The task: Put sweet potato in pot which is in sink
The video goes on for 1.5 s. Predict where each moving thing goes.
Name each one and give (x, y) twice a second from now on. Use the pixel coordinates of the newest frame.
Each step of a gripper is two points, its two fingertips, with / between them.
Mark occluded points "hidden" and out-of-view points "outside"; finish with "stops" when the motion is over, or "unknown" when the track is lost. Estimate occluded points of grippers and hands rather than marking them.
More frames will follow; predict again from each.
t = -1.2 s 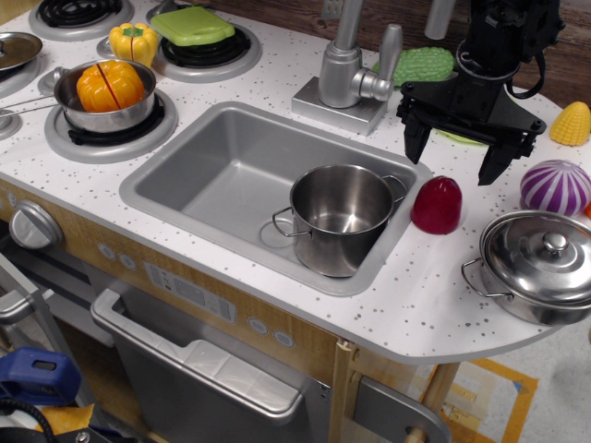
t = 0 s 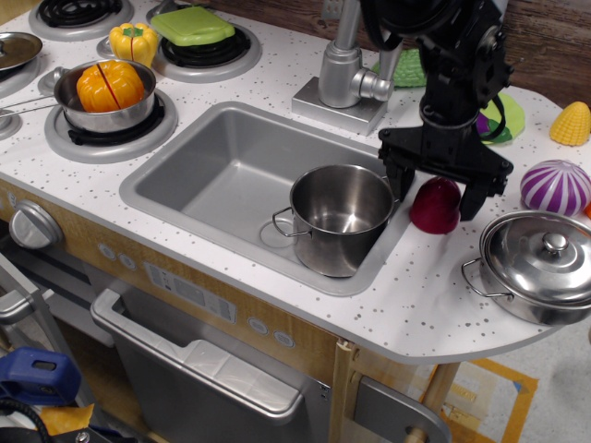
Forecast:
dark red toy sweet potato: (436, 206) (429, 203) (424, 200) (408, 171)
black robot gripper: (400, 200)/(464, 221) (396, 203)/(454, 222) (397, 204)/(448, 221) (381, 174)/(429, 193)

